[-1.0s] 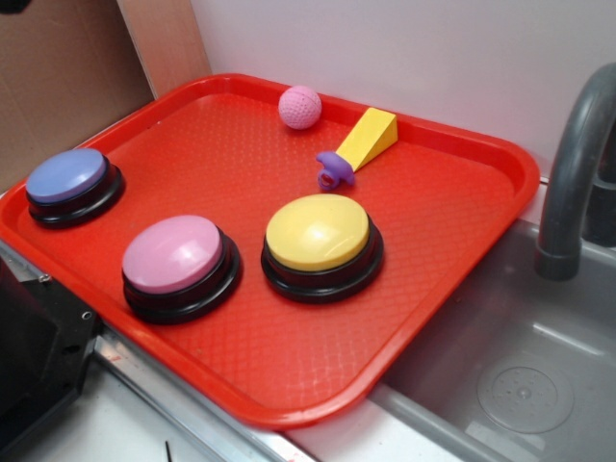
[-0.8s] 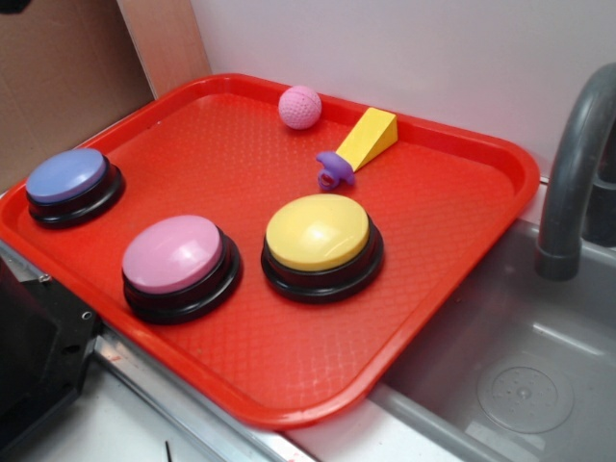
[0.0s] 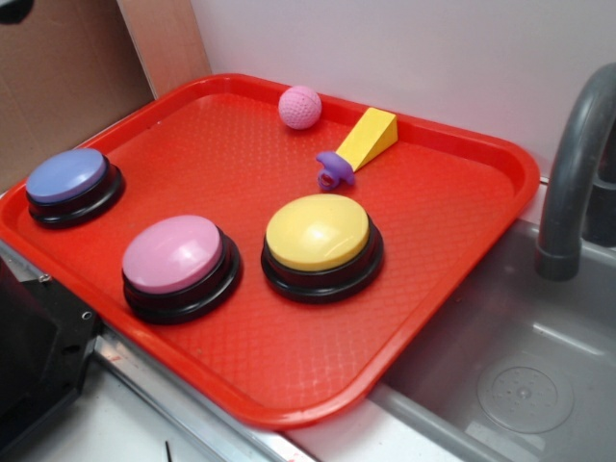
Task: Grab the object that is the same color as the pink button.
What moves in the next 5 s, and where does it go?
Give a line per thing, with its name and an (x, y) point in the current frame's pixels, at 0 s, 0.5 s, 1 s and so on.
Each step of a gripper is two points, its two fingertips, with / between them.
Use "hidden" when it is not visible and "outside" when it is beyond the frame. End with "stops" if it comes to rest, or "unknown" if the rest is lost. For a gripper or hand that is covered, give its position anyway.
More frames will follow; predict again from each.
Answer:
robot's right gripper: outside/(26, 15) outside/(26, 15) (4, 12)/(52, 24) (95, 24)/(145, 32) (143, 37)/(195, 49) (143, 36)/(195, 48) (171, 42)/(227, 50) (242, 94)/(293, 102) (236, 93)/(284, 107) (250, 96)/(298, 108) (269, 103)/(316, 117)

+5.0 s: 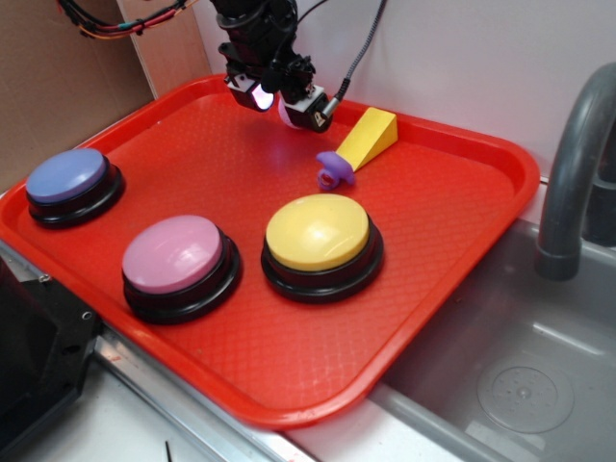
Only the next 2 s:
pink golf ball: (300, 108) (300, 108) (291, 111) (218, 85) (136, 70)
robot's right gripper: (269, 103)/(316, 117) (281, 111)/(327, 126) (275, 108)/(309, 120) (202, 85)/(229, 90) (94, 75)/(122, 76)

